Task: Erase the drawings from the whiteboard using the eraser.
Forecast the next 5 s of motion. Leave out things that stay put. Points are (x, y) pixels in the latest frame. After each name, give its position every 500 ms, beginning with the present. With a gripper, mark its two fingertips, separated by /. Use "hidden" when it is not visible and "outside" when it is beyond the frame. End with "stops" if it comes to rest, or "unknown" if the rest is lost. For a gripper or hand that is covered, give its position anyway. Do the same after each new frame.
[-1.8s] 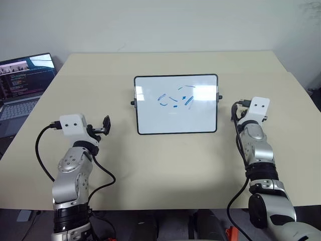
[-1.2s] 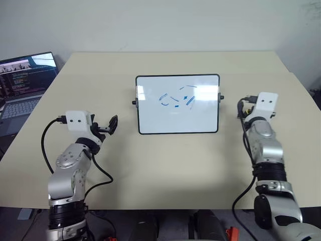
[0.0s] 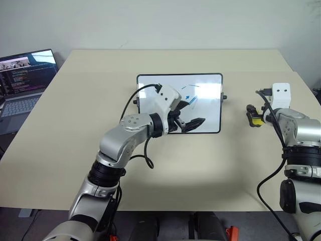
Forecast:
yellow and black eraser: (256, 118) (256, 118) (257, 117) (258, 114) (245, 78) (188, 78) (166, 87) (159, 89) (159, 90) (160, 89) (159, 99)
left gripper: (205, 119)/(190, 103) (215, 126)/(199, 108) (214, 127)/(199, 109) (202, 123)/(187, 106) (157, 111)/(140, 97) (146, 117)/(129, 103) (146, 120)/(129, 106) (146, 123)/(129, 109) stops
right gripper: (248, 107)/(277, 107) (248, 113)/(267, 112) (250, 112)/(262, 111) (251, 109)/(263, 108) (236, 73)/(250, 71) (177, 77)/(190, 71) (157, 89)/(168, 81) (153, 92)/(162, 85) (154, 93)/(162, 86) (156, 92)/(163, 85) (155, 102)/(162, 95)

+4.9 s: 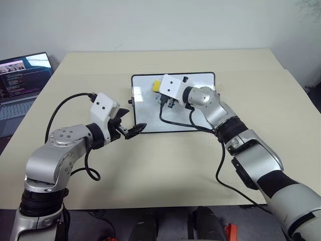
yellow and black eraser: (161, 88) (161, 104) (163, 90) (162, 103) (182, 102) (202, 94) (214, 99) (221, 106) (213, 95) (195, 83) (186, 85)
right gripper: (157, 91)/(164, 84) (158, 108)/(164, 100) (159, 94)/(166, 86) (158, 107)/(164, 98) (175, 105)/(183, 96) (193, 96)/(203, 89) (205, 100)/(216, 94) (212, 108)/(221, 101) (203, 96)/(215, 90) (187, 84)/(197, 78) (180, 87)/(189, 80)

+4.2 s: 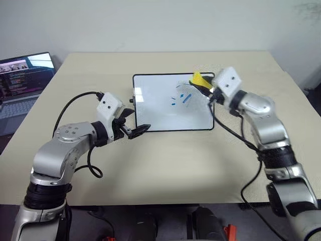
yellow and black eraser: (201, 82) (192, 84) (182, 86) (186, 80) (189, 88) (197, 78) (193, 88) (190, 95) (191, 93) (190, 111) (208, 100)
left gripper: (151, 125)/(135, 111) (151, 126)/(135, 112) (151, 127)/(134, 113) (150, 128)/(134, 113) (151, 128)/(134, 113) (151, 128)/(134, 113) (151, 127)/(135, 113) (151, 127)/(135, 113) (151, 127)/(135, 112) (150, 126)/(134, 112) (144, 124)/(127, 108)
right gripper: (191, 83)/(202, 77) (184, 86)/(194, 79) (177, 88)/(186, 81) (183, 83)/(190, 75) (185, 92)/(191, 83) (193, 82)/(200, 74) (189, 92)/(196, 84) (186, 99)/(192, 90) (188, 97)/(193, 89) (187, 115)/(190, 106) (204, 105)/(208, 95)

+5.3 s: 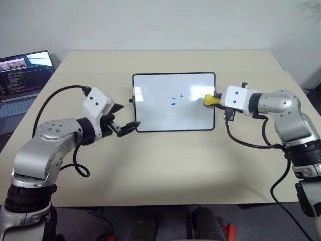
yellow and black eraser: (214, 101) (215, 99) (213, 93) (191, 89) (188, 86) (177, 113) (178, 97) (177, 106) (173, 90) (171, 101) (173, 95)
right gripper: (210, 105)/(214, 96) (211, 104)/(214, 94) (208, 97)/(212, 88) (186, 94)/(191, 84) (186, 91)/(190, 82) (176, 117)/(178, 108) (177, 102)/(180, 93) (176, 111)/(178, 102) (172, 95)/(174, 86) (170, 105)/(172, 96) (172, 100)/(174, 91)

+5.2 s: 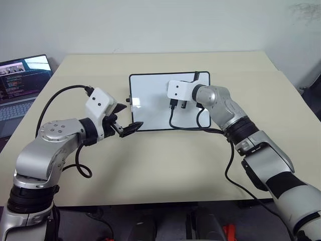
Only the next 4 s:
yellow and black eraser: (175, 87) (159, 116) (162, 100) (198, 73) (235, 57) (250, 82) (265, 107) (268, 113) (270, 114)
left gripper: (143, 123)/(127, 106) (145, 124)/(129, 107) (146, 123)/(130, 107) (147, 122)/(131, 106) (149, 122)/(133, 106) (151, 122)/(136, 106) (154, 122)/(140, 105) (131, 112)/(109, 101) (100, 104)/(66, 101)
right gripper: (173, 91)/(176, 82) (157, 120)/(158, 111) (160, 104)/(161, 95) (193, 73)/(201, 69) (226, 52)/(241, 52) (241, 76)/(258, 75) (256, 100)/(275, 98) (247, 94)/(276, 92) (231, 94)/(261, 92)

